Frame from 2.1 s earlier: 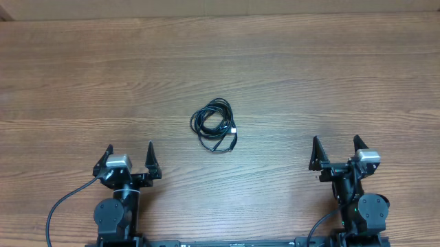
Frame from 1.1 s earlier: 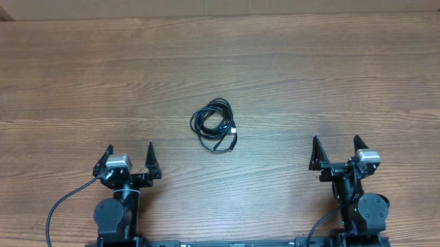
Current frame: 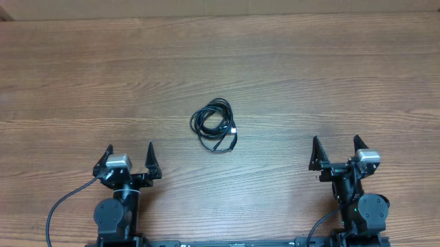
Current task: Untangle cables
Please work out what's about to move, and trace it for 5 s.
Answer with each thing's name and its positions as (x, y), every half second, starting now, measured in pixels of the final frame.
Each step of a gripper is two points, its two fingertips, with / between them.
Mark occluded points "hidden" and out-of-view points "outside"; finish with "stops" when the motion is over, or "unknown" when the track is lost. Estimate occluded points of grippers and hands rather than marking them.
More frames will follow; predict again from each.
black cable with white tag: (215, 123) (215, 123) (215, 123) (215, 123) (215, 123) (215, 123) (216, 122) (221, 124) (228, 127) (226, 127) (225, 128)
plain black cable: (213, 123) (213, 123) (213, 123) (213, 123) (213, 123) (214, 123) (214, 123) (219, 125) (227, 127) (224, 128) (222, 129)
robot's left gripper: (113, 146)/(149, 143) (112, 151)/(149, 147) (110, 140)/(148, 136) (113, 135)/(151, 130) (134, 100)/(169, 100) (173, 100)/(199, 106) (188, 112)/(208, 120) (202, 119)/(202, 119) (211, 112)/(211, 112) (213, 114)/(213, 114) (205, 123)/(205, 123)
robot's right gripper: (318, 139)/(355, 137) (320, 141)/(357, 142) (324, 137)/(362, 140) (316, 122)/(354, 125) (311, 121)/(347, 123) (311, 121)/(347, 123) (311, 121)/(347, 123) (311, 121)/(347, 123) (287, 117)/(318, 116) (244, 127)/(267, 125) (240, 126)/(259, 128)

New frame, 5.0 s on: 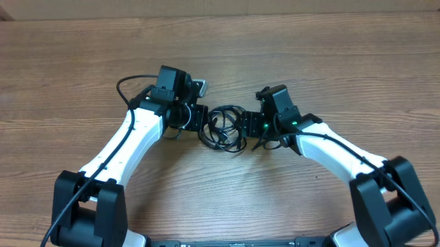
black cable with white tag: (225, 128) (225, 134) (226, 134) (234, 133) (239, 132) (239, 132) (240, 133) (242, 134) (242, 134) (246, 128) (251, 120)
plain black cable: (222, 129) (222, 136) (221, 136) (219, 129) (218, 126) (219, 131) (220, 133) (221, 132) (221, 132) (228, 126) (237, 118)
robot's left gripper: (206, 122)/(206, 122) (202, 134)/(202, 134) (193, 137)/(193, 137) (163, 119)/(163, 119) (136, 94)/(149, 90) (174, 96)/(191, 94) (227, 118)/(234, 118) (236, 136)/(247, 133) (230, 131)/(241, 127) (233, 136)/(233, 136) (250, 110)/(250, 110)
robot's right gripper: (240, 126)/(259, 128) (239, 127)/(250, 129) (253, 132)/(253, 132) (280, 129)/(280, 129) (285, 131)/(296, 133) (270, 112)/(296, 114) (290, 110)/(319, 116) (291, 114)/(321, 121) (290, 116)/(321, 123) (290, 117)/(321, 123) (271, 116)/(301, 118)

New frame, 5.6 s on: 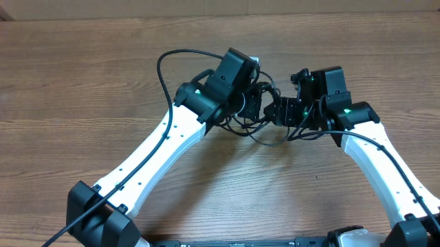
black cable with white tag: (258, 111) (261, 109) (265, 113) (247, 137) (249, 137) (251, 137) (252, 136) (252, 133) (251, 129) (265, 126) (265, 123)
plain black cable: (247, 109) (254, 112) (260, 117) (246, 138) (247, 139) (247, 140) (247, 141) (245, 137) (242, 133) (255, 129) (254, 125)
robot's left gripper: (254, 100)/(254, 100) (232, 105)/(232, 105) (194, 91)/(194, 91) (217, 94)/(232, 94) (211, 104)/(227, 106) (225, 125)/(238, 125) (232, 139)/(245, 136) (238, 135)/(238, 135) (248, 117)/(249, 117) (270, 107)/(270, 107) (265, 103)/(265, 103)
robot's right gripper: (270, 114)/(286, 115) (277, 113)/(278, 113) (276, 113)/(276, 113) (274, 112)/(279, 112) (283, 118)/(294, 118) (289, 117)/(302, 119) (290, 118)/(302, 120) (290, 119)/(302, 120) (283, 119)/(298, 121) (279, 112)/(292, 113) (289, 112)/(289, 112)

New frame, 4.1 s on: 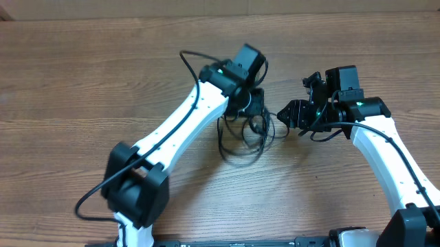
black cable with white tag: (251, 128) (268, 125) (265, 122) (260, 121) (263, 119) (262, 121) (253, 133) (254, 123) (255, 123) (255, 121) (252, 118)
plain black cable: (242, 132) (258, 128) (253, 124) (250, 121) (254, 119) (255, 121) (249, 137) (250, 128) (251, 128) (251, 125) (248, 119)
robot's left gripper: (254, 108)/(254, 108) (272, 108)/(272, 108) (262, 101)/(262, 101) (259, 99)/(259, 99) (266, 101)/(266, 101) (261, 96)/(261, 96) (235, 88)/(235, 88) (217, 105)/(217, 105) (213, 83)/(229, 84) (218, 100)/(233, 102) (224, 98)/(224, 98)
robot's right gripper: (282, 119)/(297, 120) (281, 111)/(290, 111) (295, 113)/(295, 113) (277, 107)/(296, 109) (276, 109)/(292, 107) (281, 116)/(281, 116) (267, 128)/(267, 128) (264, 106)/(264, 106) (270, 108)/(271, 108) (269, 106)/(269, 106) (261, 103)/(261, 103)

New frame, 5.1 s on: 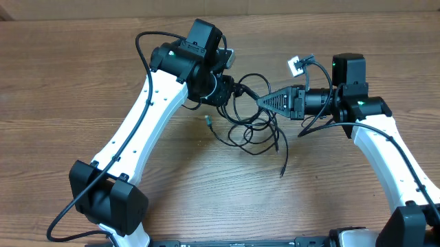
black cable with white tag: (251, 117) (245, 106) (246, 110) (247, 106) (252, 95) (254, 110) (259, 115) stops
plain black cable: (247, 118) (241, 104) (237, 108) (234, 102) (221, 80) (217, 98) (219, 103) (225, 106) (221, 114) stops
robot's left gripper: (224, 97)/(224, 97) (220, 79)/(220, 79) (218, 89)/(218, 89) (206, 80)/(207, 80) (170, 34)/(170, 34) (164, 44)/(165, 44) (172, 62)/(172, 62) (181, 67)/(181, 67) (177, 69)/(188, 69) (180, 71)/(192, 71) (181, 72)/(191, 72)
robot's right gripper: (260, 104)/(260, 104) (259, 104)/(259, 104) (289, 109)/(289, 109) (317, 118)/(318, 118) (338, 125)/(338, 125) (340, 118)/(340, 118) (346, 64)/(346, 64) (310, 83)/(326, 83) (286, 117)/(311, 112) (280, 126)/(300, 111) (282, 119)/(287, 116)

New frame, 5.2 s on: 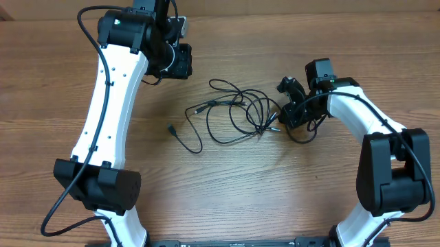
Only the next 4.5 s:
black cable with white tag: (256, 115) (265, 103) (272, 86) (285, 90) (301, 106) (309, 114) stops
plain black cable: (221, 115) (219, 110) (222, 105) (223, 105) stops
robot's left gripper: (181, 72)/(191, 72) (193, 76)/(208, 76) (202, 77)/(216, 77) (203, 78)/(217, 78) (203, 78)/(217, 78) (203, 78)/(217, 78) (204, 79)/(219, 79) stops
robot's right gripper: (285, 122)/(285, 122) (291, 86)/(291, 86) (299, 23)/(299, 23) (355, 12)/(355, 12) outside outside (368, 66)/(394, 80) (311, 84)/(338, 104) (290, 80)/(309, 106) (301, 87)/(311, 116)

